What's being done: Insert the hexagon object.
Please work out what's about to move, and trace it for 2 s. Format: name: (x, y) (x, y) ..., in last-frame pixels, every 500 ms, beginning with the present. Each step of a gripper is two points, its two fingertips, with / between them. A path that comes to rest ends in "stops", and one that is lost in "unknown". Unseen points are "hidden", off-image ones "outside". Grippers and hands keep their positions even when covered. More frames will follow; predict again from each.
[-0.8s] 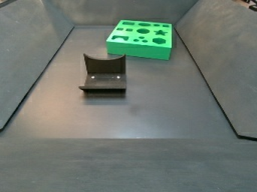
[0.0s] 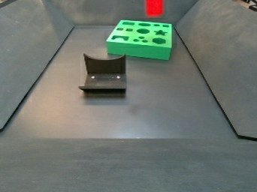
red hexagonal peg: (154, 1) (158, 15) (159, 23) (161, 26) (162, 26)
robot gripper: outside (149, 13)/(167, 14) (151, 19)/(168, 20) (154, 21)/(170, 23) (155, 22)/(171, 24)

